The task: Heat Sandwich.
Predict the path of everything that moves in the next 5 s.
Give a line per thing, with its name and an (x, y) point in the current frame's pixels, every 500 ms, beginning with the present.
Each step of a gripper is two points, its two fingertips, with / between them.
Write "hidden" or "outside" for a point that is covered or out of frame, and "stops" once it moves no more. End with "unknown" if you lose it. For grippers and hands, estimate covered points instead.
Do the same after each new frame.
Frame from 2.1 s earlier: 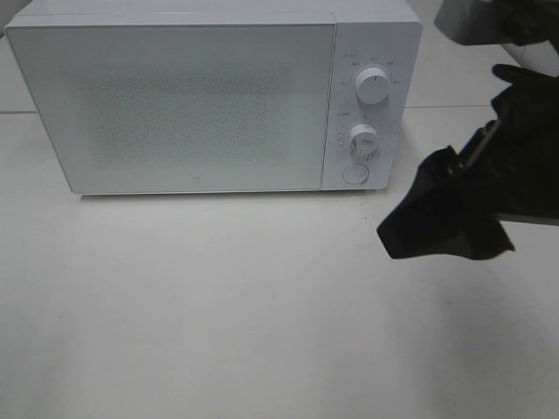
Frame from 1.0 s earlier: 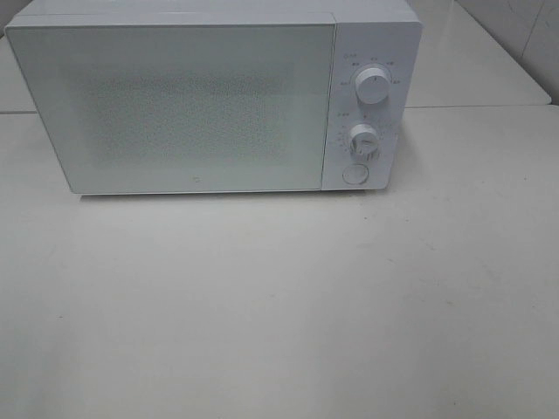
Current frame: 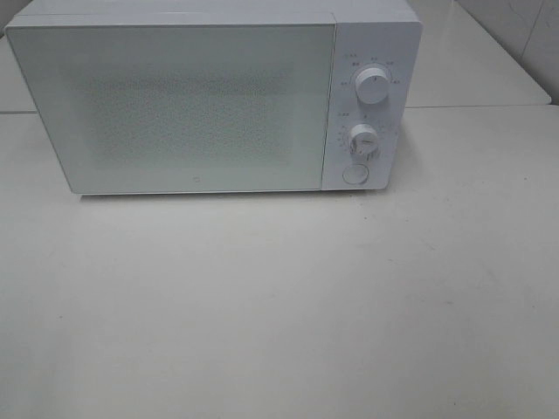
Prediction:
black robot gripper: outside outside outside outside outside (494, 155)/(501, 152) (406, 176)/(414, 173) (373, 198)/(381, 195) (372, 198)/(379, 196) (389, 191)/(394, 196) (390, 198)/(393, 205)

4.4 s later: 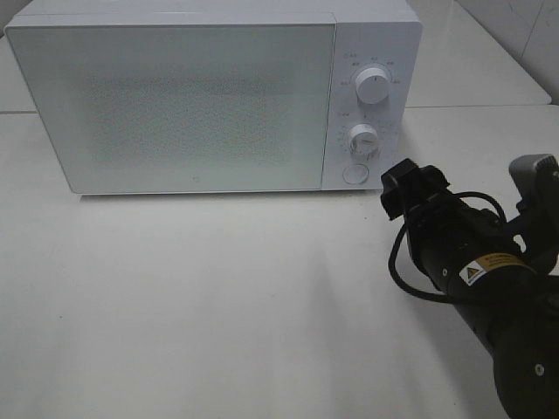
white microwave door: (183, 109) (183, 109) (183, 109) (183, 109) (183, 109) (183, 109) (183, 109) (183, 109) (183, 109) (178, 119) (145, 168)
black robot gripper: (389, 189)/(394, 195) (390, 197)/(393, 203) (391, 204)/(393, 211) (381, 202)/(382, 210) (358, 189)/(359, 196) (356, 178)/(357, 185) (355, 175)/(356, 182) (355, 173)/(356, 180) stops

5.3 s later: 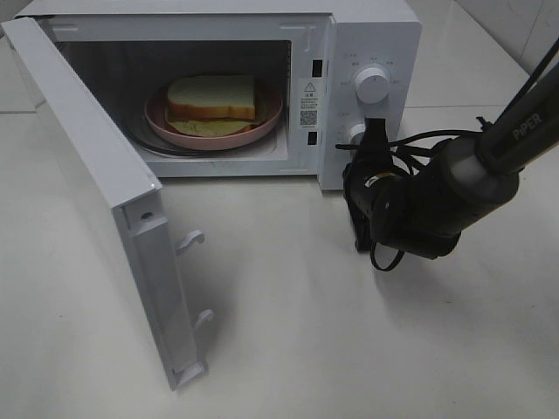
white microwave door: (112, 194) (98, 199) stops
black robot gripper: (353, 170)/(354, 177) (354, 169)/(355, 176) (342, 200)/(342, 208) (330, 230)/(328, 241) (323, 266)/(322, 280) (336, 327)/(343, 347) (323, 272)/(318, 288) (349, 229)/(354, 274) (350, 203)/(356, 277) (328, 183)/(333, 265) (292, 156)/(295, 233)

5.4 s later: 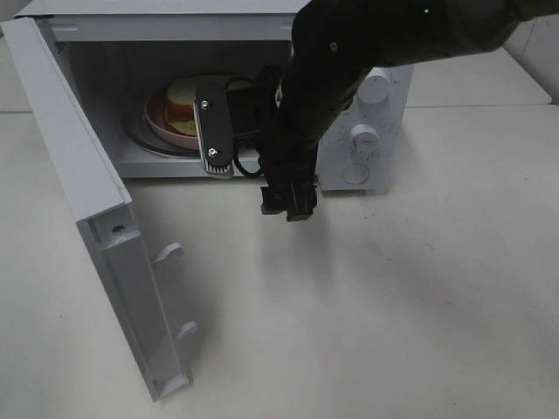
pink plate with sandwich: (214, 112) (214, 112) (214, 112) (214, 112) (214, 112) (219, 100) (218, 104) (215, 113) (210, 112) (204, 109) (205, 118)
black robot gripper: (261, 134)/(262, 205) (234, 112)/(233, 171) (231, 107)/(230, 159) (229, 114)/(228, 151) (226, 124)/(226, 143) (218, 119)/(218, 127) (221, 123)/(221, 132) (225, 133)/(226, 141) (228, 131)/(230, 139) (231, 127)/(234, 136) (241, 137)/(244, 146)

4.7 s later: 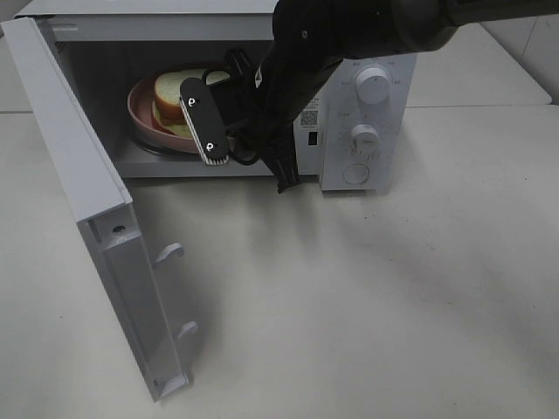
pink plate with sandwich: (202, 110) (207, 124) (227, 142) (272, 162) (307, 169) (344, 182) (416, 176) (493, 173) (557, 181) (557, 199) hidden
black robot gripper: (233, 128)/(236, 137) (247, 143)/(250, 152) (273, 162)/(277, 171) (322, 185)/(326, 194) (369, 196)/(372, 206) (420, 210)/(424, 220) (499, 207)/(502, 217) (547, 205)/(549, 216) (557, 217)/(557, 227) (557, 234)/(557, 243) (557, 240)/(557, 247)

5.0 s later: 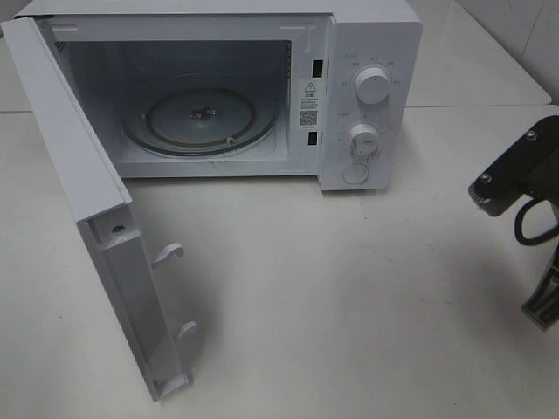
black robot gripper: (557, 240)/(557, 247) (557, 237)/(557, 243) (557, 234)/(557, 239) (557, 231)/(557, 236) (556, 248)/(557, 250) (553, 266)/(557, 264) (548, 278)/(557, 273) (532, 271)/(557, 260) (516, 263)/(557, 246) (501, 254)/(557, 232) (508, 261)/(557, 240)

